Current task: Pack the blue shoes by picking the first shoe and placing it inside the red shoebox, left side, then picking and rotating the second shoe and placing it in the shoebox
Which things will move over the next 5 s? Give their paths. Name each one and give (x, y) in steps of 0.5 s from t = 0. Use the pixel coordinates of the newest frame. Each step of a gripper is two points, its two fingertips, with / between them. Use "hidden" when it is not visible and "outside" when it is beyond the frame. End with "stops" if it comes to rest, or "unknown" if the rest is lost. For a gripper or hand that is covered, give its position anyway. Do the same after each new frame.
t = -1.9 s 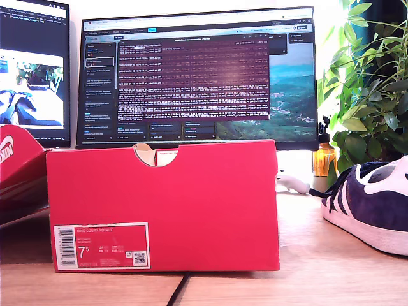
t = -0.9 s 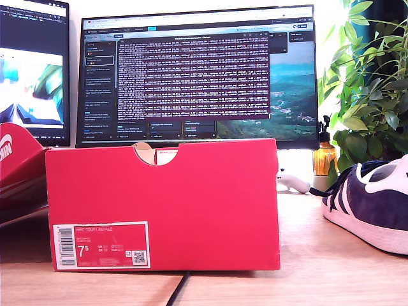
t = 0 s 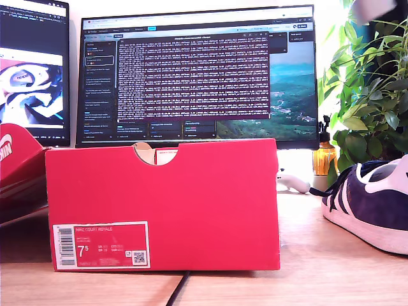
blue sneaker with white stripes: (374, 205) (374, 205) (374, 205) (372, 195) (371, 184) (336, 119) (276, 73) (235, 82) (220, 113) (209, 145) (198, 176)
red shoebox: (147, 201) (147, 201) (147, 201) (147, 201) (147, 201) (147, 201) (147, 201) (147, 201) (150, 201) (156, 200) (162, 199)
black robot gripper: outside (402, 163)/(407, 167) (397, 180)/(407, 190) (392, 181)/(402, 190) (387, 182)/(398, 190) (340, 106)/(337, 109) (264, 49)/(253, 48) (215, 58)/(203, 56) (196, 93)/(185, 92) (181, 130)/(169, 130) (165, 167)/(154, 167)

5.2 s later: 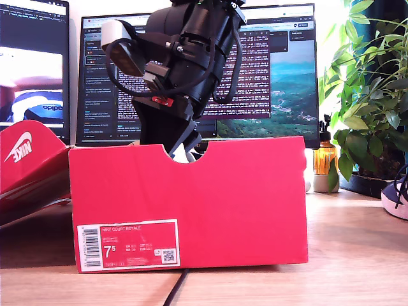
blue sneaker with white stripes: (193, 189) (187, 188) (178, 199) (178, 186) (178, 172) hidden hidden hidden hidden hidden hidden
red shoebox: (164, 199) (161, 198) (156, 200) (155, 200) (154, 200) (154, 200) (154, 200) (154, 200) (154, 200) (152, 200) (150, 200)
black cable: (176, 288) (172, 287) (164, 288) (164, 288) (164, 288) (164, 288) (164, 288) (164, 288) (164, 288) (161, 288) (158, 288)
black robot gripper: (159, 182)/(148, 182) (153, 184)/(141, 184) (139, 198)/(127, 198) (139, 173)/(127, 177) (139, 148)/(126, 156) (117, 147)/(106, 159) (210, 140)/(183, 139) (210, 155)/(172, 155) (191, 203)/(154, 201) (180, 205)/(158, 204) (173, 206)/(166, 206)

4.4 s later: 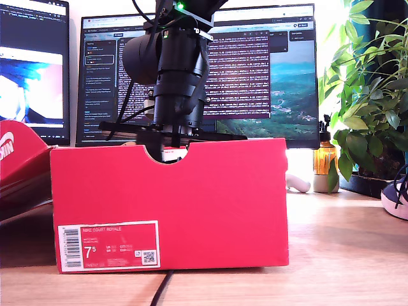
red shoebox: (152, 200) (151, 200) (145, 201) (136, 206) stops
black cable: (161, 288) (160, 288) (152, 289) stops
black robot gripper: (182, 204)/(156, 203) (175, 207)/(167, 207) (167, 205)/(159, 205) (148, 201)/(140, 199) (156, 198)/(127, 192) (164, 167)/(134, 170) (180, 149)/(154, 151) (239, 140)/(208, 138) (268, 134)/(238, 132) (300, 109)/(263, 111) (384, 117)/(342, 126)

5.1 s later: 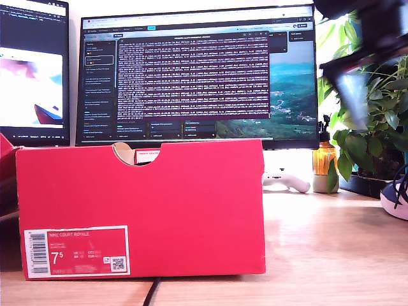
blue sneaker with white stripes: (398, 195) (398, 195) (398, 195) (398, 195) (398, 195) (389, 191) (364, 153) (325, 75) (288, 45) (262, 71) (228, 80)
black robot gripper: (407, 121)/(365, 133) (407, 131)/(407, 132) outside outside outside outside outside (393, 65)/(383, 60) (347, 31)/(336, 24) (274, 27)/(264, 21) (246, 45)/(236, 39)

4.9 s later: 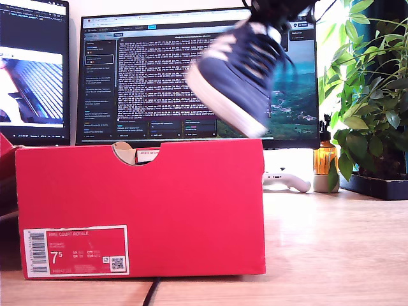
blue sneaker with white stripes: (236, 78) (204, 87) (210, 115) (217, 144) hidden hidden hidden hidden hidden hidden hidden
black robot gripper: (252, 42)/(242, 37) (226, 52)/(217, 47) (225, 82)/(217, 78) (224, 112)/(216, 108) (222, 136)/(214, 132) (219, 158)/(210, 155) (229, 173)/(214, 169) (214, 138)/(204, 139) (218, 118)/(213, 121) (281, 124)/(278, 125) (331, 135)/(328, 135)

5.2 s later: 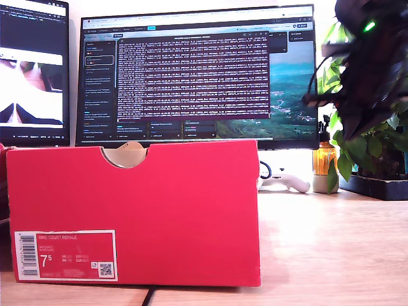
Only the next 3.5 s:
black robot gripper: (347, 140)/(344, 140) (385, 141)/(381, 141) outside outside outside outside outside outside

